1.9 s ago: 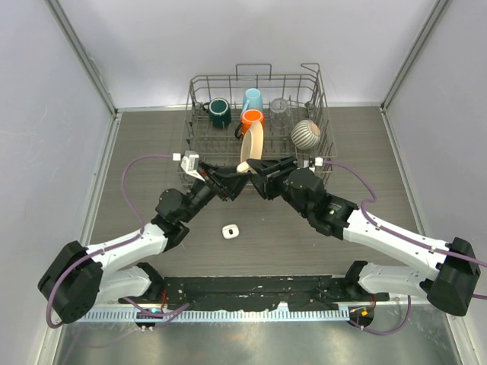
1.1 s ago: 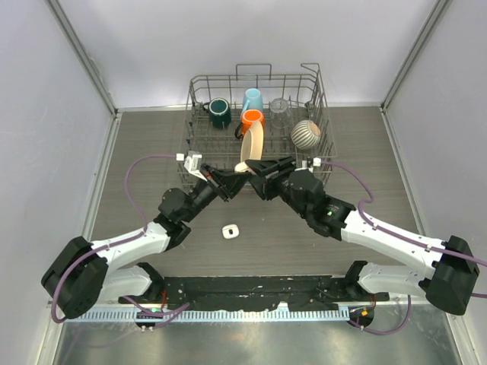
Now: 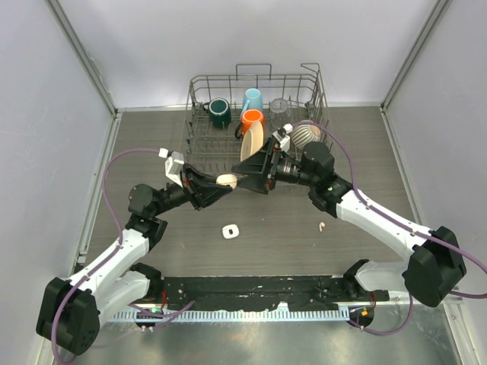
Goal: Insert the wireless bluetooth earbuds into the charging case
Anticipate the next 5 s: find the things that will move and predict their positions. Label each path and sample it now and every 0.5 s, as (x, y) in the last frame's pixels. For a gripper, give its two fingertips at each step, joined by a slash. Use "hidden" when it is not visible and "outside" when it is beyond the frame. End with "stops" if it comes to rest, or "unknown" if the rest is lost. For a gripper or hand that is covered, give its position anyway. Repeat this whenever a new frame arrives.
cream charging case: (227, 180) (224, 177) (224, 178) (224, 179) (224, 180) (224, 179) (223, 178) (220, 186) (219, 194) stops
robot's left gripper: (229, 183)/(231, 187) (228, 179)/(229, 183) (228, 179)/(229, 183) (229, 181)/(230, 186) (228, 181)/(229, 185) (227, 179)/(229, 184) (227, 178)/(228, 183) (224, 188)/(225, 192) (222, 194)/(223, 199) stops
robot's right gripper: (232, 170)/(236, 183) (223, 176)/(225, 193) (224, 173)/(224, 185) (224, 173)/(224, 186) (224, 173)/(224, 184) (224, 173)/(223, 184) (223, 173)/(222, 184) (227, 175)/(232, 185) (231, 184)/(242, 182) (230, 198)/(241, 194) (228, 195)/(239, 193)

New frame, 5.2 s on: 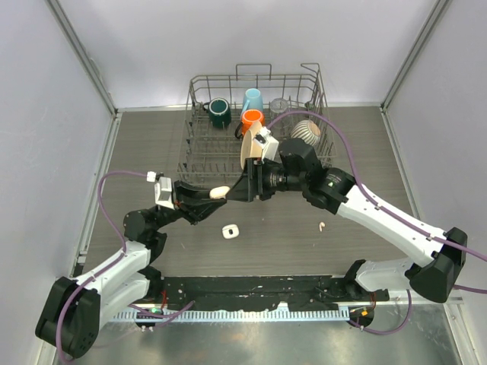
cream charging case: (219, 192) (222, 196) (224, 199) (219, 195) (219, 191) (219, 190) (221, 190) (220, 187) (218, 184) (216, 183) (212, 185)
robot's left gripper: (225, 194)/(226, 200) (225, 193)/(226, 198) (228, 200)/(229, 206) (223, 194)/(224, 201) (223, 190)/(225, 197) (224, 189)/(225, 196) (226, 193)/(228, 200) (225, 189)/(226, 195) (223, 186)/(225, 193) (221, 186)/(223, 192) (217, 188)/(219, 194)
robot's right gripper: (227, 195)/(239, 193) (227, 192)/(238, 193) (230, 178)/(240, 182) (233, 182)/(241, 184) (224, 195)/(232, 196) (224, 193)/(232, 194) (220, 184)/(227, 187) (218, 184)/(226, 187) (219, 186)/(226, 189) (232, 178)/(240, 182) (313, 171)/(331, 180)

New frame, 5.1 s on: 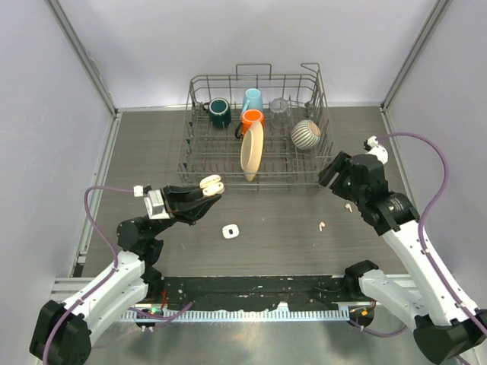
robot's right gripper: (320, 174)/(339, 184) (350, 198)/(364, 210) (348, 197)/(359, 207) (346, 198)/(355, 207) (341, 203)/(349, 211) (344, 204)/(354, 213) (345, 203)/(355, 210) (343, 203)/(352, 208) stops

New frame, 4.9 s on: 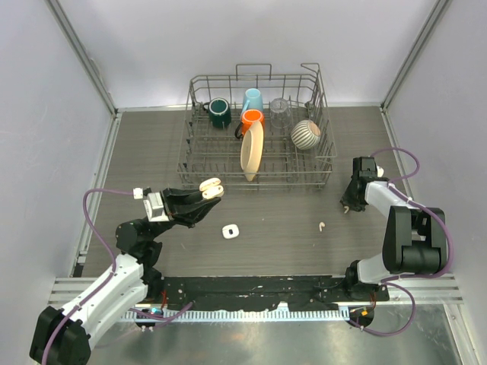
cream wireless earbud: (346, 209) (341, 211) (337, 214) (337, 214) hidden hidden hidden (243, 167) (221, 169) (216, 170) (217, 171)
robot's right gripper: (345, 205)/(350, 208) (341, 205)/(346, 207) (336, 209)/(343, 212) (336, 209)/(342, 212) (337, 210)/(342, 212) (324, 169)/(330, 170) (265, 165)/(271, 164) (240, 168)/(247, 166) (217, 171)/(223, 168) stops

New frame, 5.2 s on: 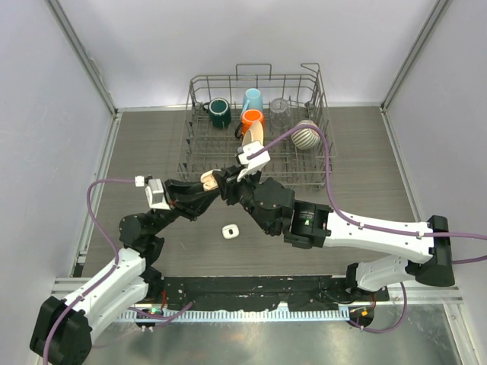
cream wireless earbud: (217, 171) (218, 173) (217, 175) (217, 176) (213, 180) (214, 181) (215, 180) (212, 182) stops
robot's right gripper: (215, 171)/(221, 169) (217, 173)/(223, 170) (216, 174)/(222, 171) (216, 176)/(222, 173) (212, 178)/(218, 174) (203, 187)/(221, 173) (248, 148)/(274, 142) (314, 190)/(332, 196) (321, 214)/(333, 220) (317, 218)/(328, 223) (318, 220)/(327, 224)

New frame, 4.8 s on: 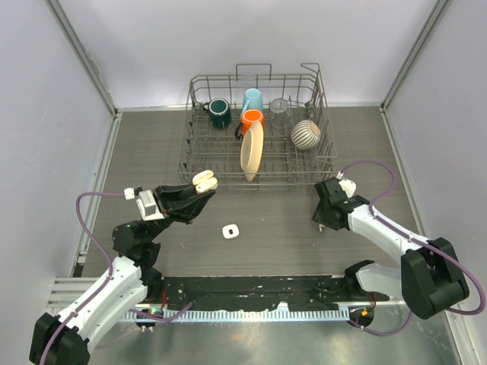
robot's right gripper: (318, 219)/(327, 223) (318, 221)/(328, 224) (319, 221)/(327, 224) (319, 222)/(326, 225) (320, 222)/(325, 224) (303, 199)/(308, 200) (275, 170)/(280, 170) (254, 164)/(258, 163) (230, 165)/(234, 163) (215, 170)/(220, 168) (208, 173)/(213, 171)

